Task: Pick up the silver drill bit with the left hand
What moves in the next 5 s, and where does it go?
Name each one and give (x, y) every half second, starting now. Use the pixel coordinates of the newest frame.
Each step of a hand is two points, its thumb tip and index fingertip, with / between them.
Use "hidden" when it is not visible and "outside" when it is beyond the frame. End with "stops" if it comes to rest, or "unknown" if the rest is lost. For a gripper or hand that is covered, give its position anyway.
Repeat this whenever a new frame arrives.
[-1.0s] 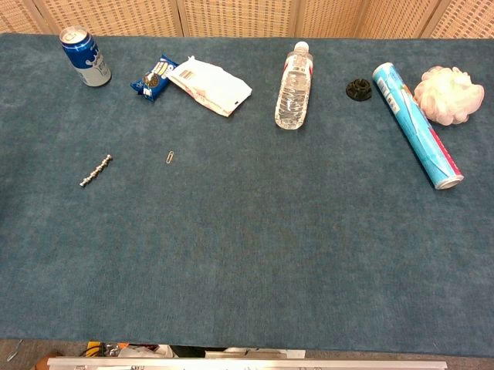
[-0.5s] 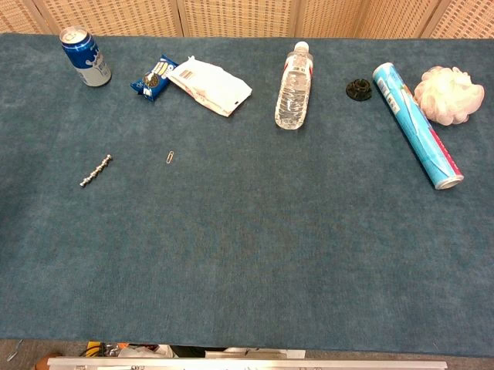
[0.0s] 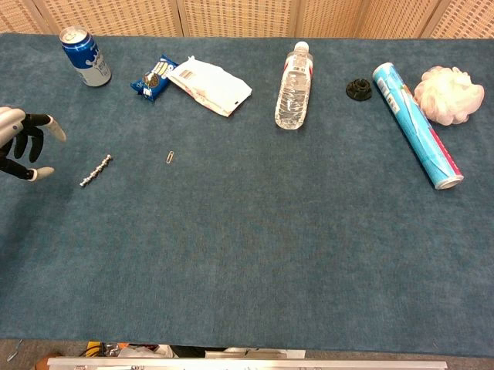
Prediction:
white five-fingered robot hand: (52, 170)/(64, 140) (83, 177)/(96, 145) (90, 181)/(102, 149) (88, 181)/(99, 148) (81, 171)/(90, 143) (79, 173)/(84, 156) (79, 167)/(79, 161) (81, 168)/(83, 159) stops

